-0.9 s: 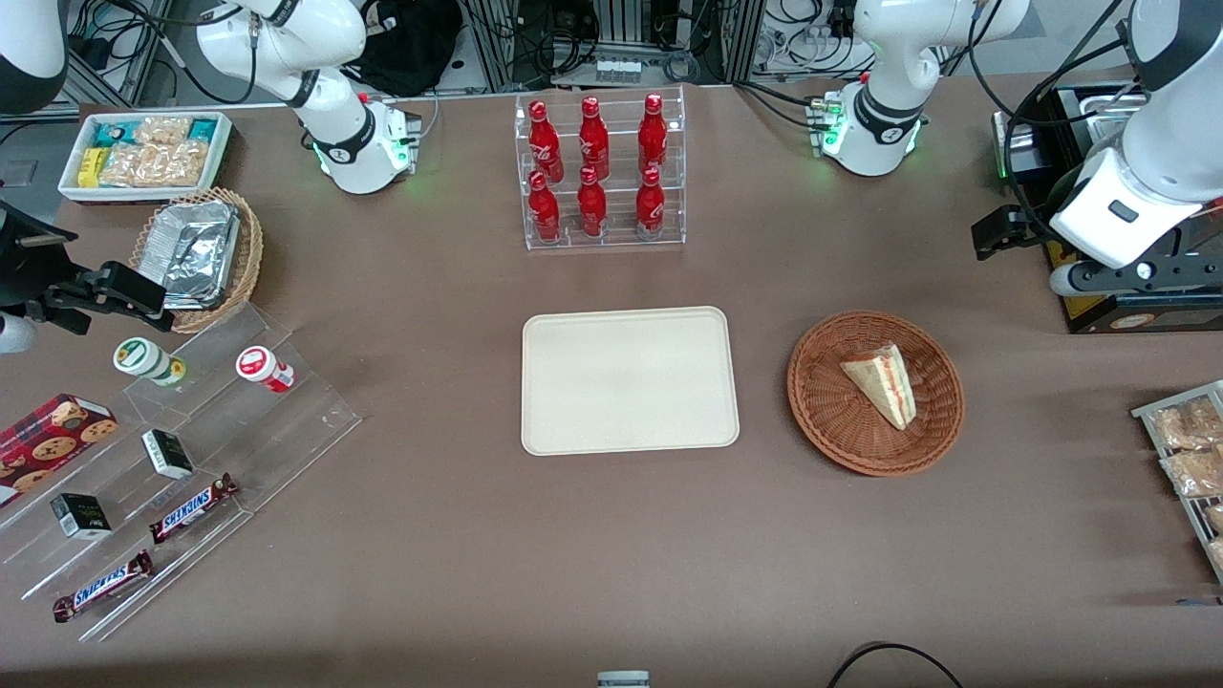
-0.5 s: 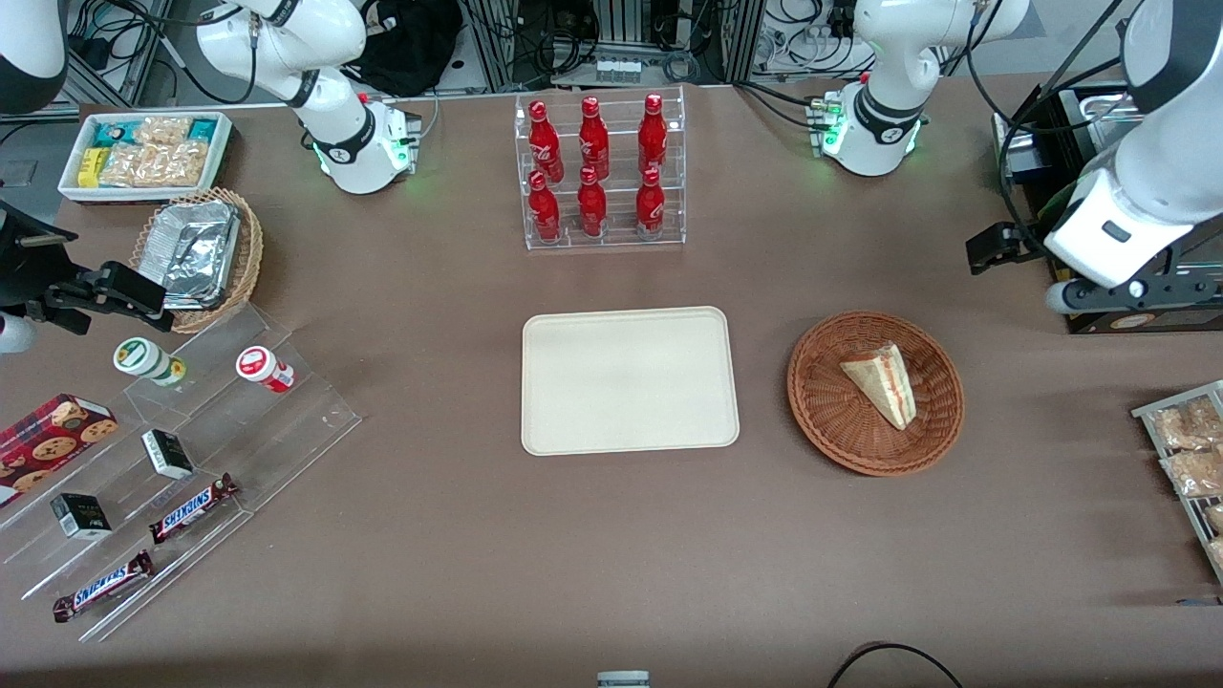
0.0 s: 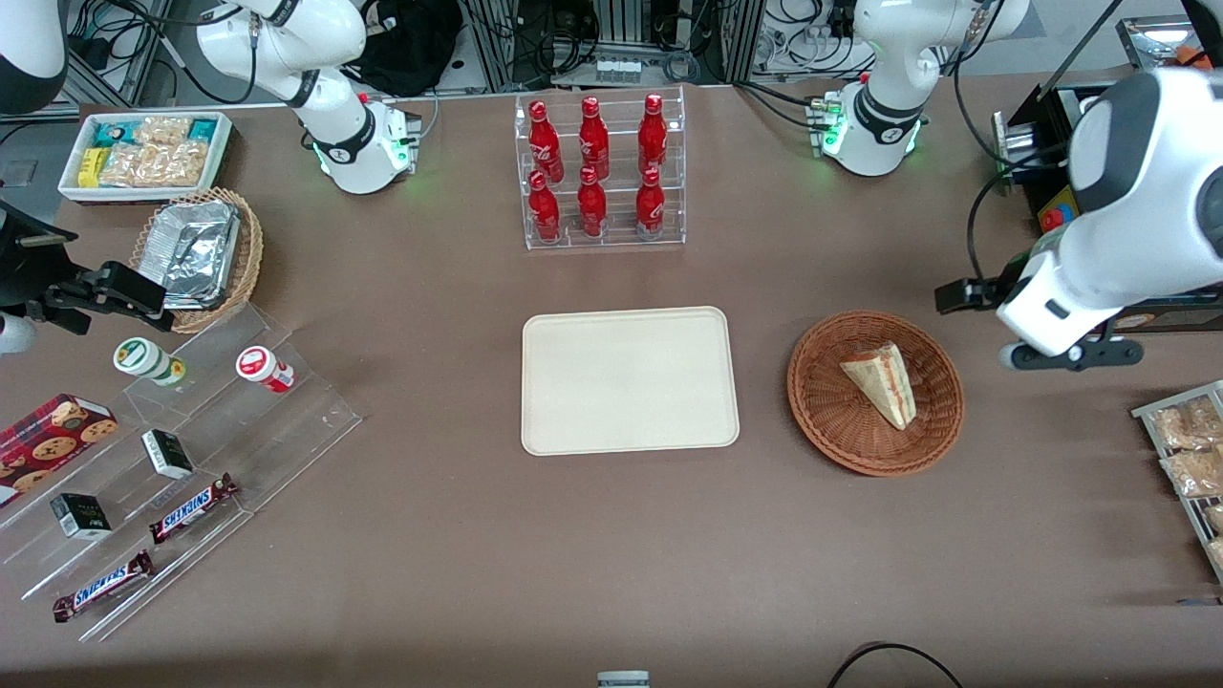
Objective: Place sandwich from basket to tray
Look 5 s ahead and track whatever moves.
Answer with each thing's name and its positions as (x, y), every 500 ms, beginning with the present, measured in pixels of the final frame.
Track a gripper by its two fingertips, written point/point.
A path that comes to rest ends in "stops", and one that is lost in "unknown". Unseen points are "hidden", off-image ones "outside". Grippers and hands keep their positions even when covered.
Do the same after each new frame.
triangular sandwich: (883, 382) (883, 382) (883, 382) (883, 382) (883, 383) (883, 384) (883, 386) (839, 388) (791, 389) (729, 393) (663, 390)
gripper: (945, 306)/(1015, 302) (911, 348)/(973, 342) (888, 363)/(944, 357) (867, 370)/(914, 351) (867, 378)/(904, 346) (862, 379)/(896, 346) (872, 375)/(885, 362) (874, 366)/(882, 360) (819, 353)/(828, 352) (725, 360)/(734, 359) (655, 362)/(662, 360)

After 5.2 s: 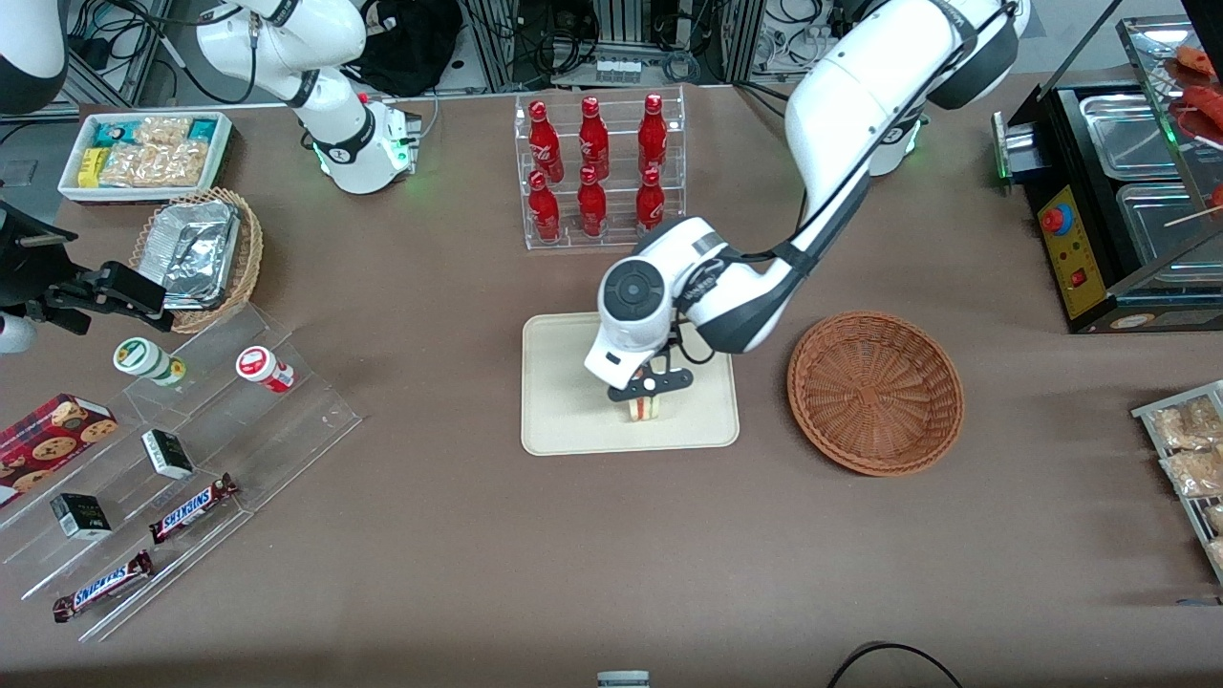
gripper: (637, 356)/(645, 354) (627, 352)/(635, 351) (630, 364)/(639, 362) (608, 371)/(647, 359) (636, 366)/(692, 350) (730, 378)/(787, 356) (804, 374)/(865, 355) (856, 334)/(924, 317) (925, 290)/(1000, 281) (995, 245)/(1075, 240) (1026, 231)/(1108, 222)

